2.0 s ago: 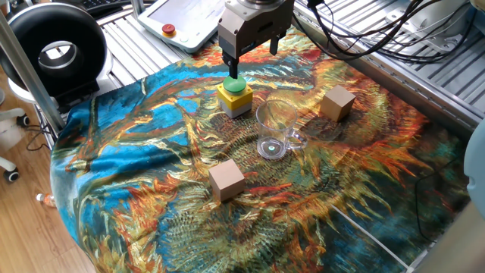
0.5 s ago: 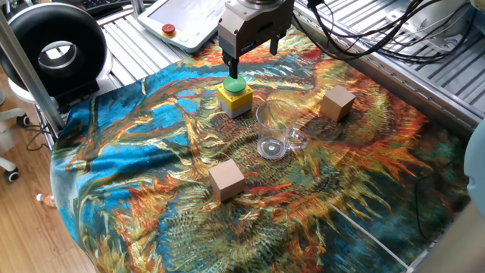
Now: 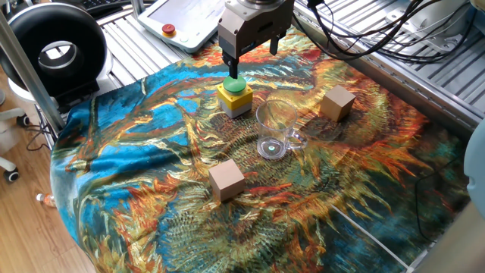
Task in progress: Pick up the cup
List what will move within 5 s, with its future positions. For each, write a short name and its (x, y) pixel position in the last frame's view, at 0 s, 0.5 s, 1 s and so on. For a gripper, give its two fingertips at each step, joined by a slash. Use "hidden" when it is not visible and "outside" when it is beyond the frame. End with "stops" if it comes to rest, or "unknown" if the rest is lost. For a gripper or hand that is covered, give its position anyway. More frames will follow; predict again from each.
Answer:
gripper: (234, 73)/(272, 51) (234, 73)/(272, 51) (249, 61)/(252, 60) (243, 58)/(246, 57) (243, 58)/(245, 57) (242, 58)/(245, 57) (243, 58)/(245, 57) (243, 58)/(246, 57) (246, 59)/(249, 58) stops

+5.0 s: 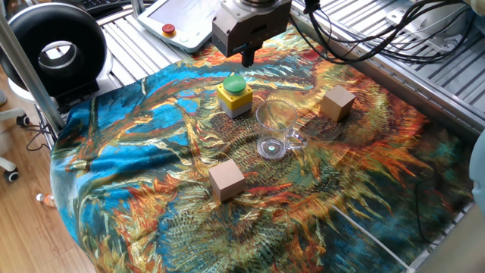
gripper: (245, 62)/(248, 61) (236, 55)/(239, 54) (228, 46)/(231, 45) (224, 45)/(227, 44) (216, 47)/(218, 46) (224, 59)/(227, 57) (228, 71)/(235, 67) (232, 88)/(246, 79) (236, 102)/(262, 85) (243, 110)/(277, 89) (249, 108)/(286, 88)

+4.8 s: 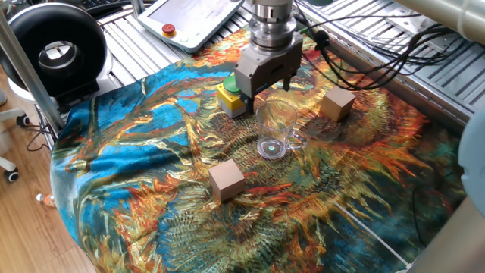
gripper: (251, 109)/(287, 87) (245, 107)/(283, 89) (246, 107)/(284, 88) (246, 105)/(276, 90) (242, 106)/(278, 89) (242, 108)/(280, 90) (243, 106)/(281, 89) (248, 110)/(282, 95) (253, 116)/(286, 101) (251, 119)/(290, 100) (251, 121)/(289, 101)

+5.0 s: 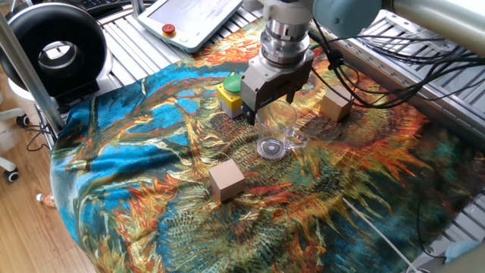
gripper: (250, 120)/(288, 100) (253, 128)/(291, 107) (257, 132)/(294, 110) (258, 128)/(291, 109) (260, 122)/(289, 105) (257, 123)/(287, 106) (258, 126)/(287, 109) (259, 127)/(289, 111) (258, 127)/(289, 111) (259, 126)/(290, 111) (260, 123)/(291, 107)

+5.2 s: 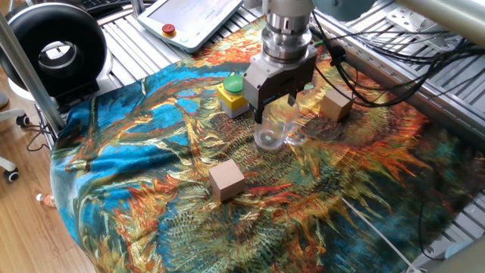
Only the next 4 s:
clear plastic cup with handle: (277, 123) (274, 111) (274, 108) (274, 105) stops
gripper: (260, 119)/(290, 103) (257, 109)/(288, 93) (255, 104)/(286, 88) (255, 101)/(285, 84) (257, 98)/(288, 80) stops

